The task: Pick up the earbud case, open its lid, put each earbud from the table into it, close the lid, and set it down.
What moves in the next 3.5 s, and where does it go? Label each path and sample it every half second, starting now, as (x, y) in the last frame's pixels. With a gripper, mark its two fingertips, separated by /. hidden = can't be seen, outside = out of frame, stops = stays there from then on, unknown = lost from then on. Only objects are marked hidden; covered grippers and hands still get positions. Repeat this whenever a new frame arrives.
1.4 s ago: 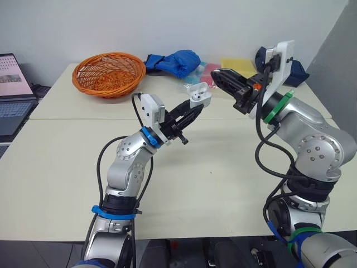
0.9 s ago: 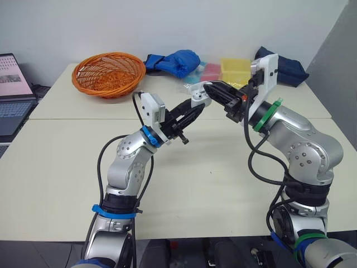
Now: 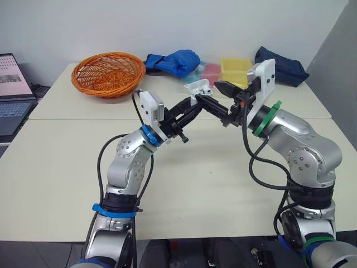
white earbud case: (200, 92) (204, 96) (215, 104) (216, 106) (211, 107) (199, 126) (192, 149) (182, 155)
white earbud: (206, 92) (211, 94) (221, 102) hidden hidden hidden hidden hidden
left gripper: (195, 96)/(204, 102) (200, 98)/(209, 105) (209, 105)/(217, 112) (210, 105)/(218, 112) (206, 105)/(214, 111) (197, 126)/(201, 129) (190, 148)/(194, 150) (170, 156)/(173, 158)
right gripper: (214, 83)/(196, 97) (228, 95)/(221, 106) (222, 92)/(221, 95) (211, 86)/(209, 88) (214, 87)/(212, 92) (235, 114)/(230, 130) (229, 144)/(225, 170) (232, 145)/(227, 170)

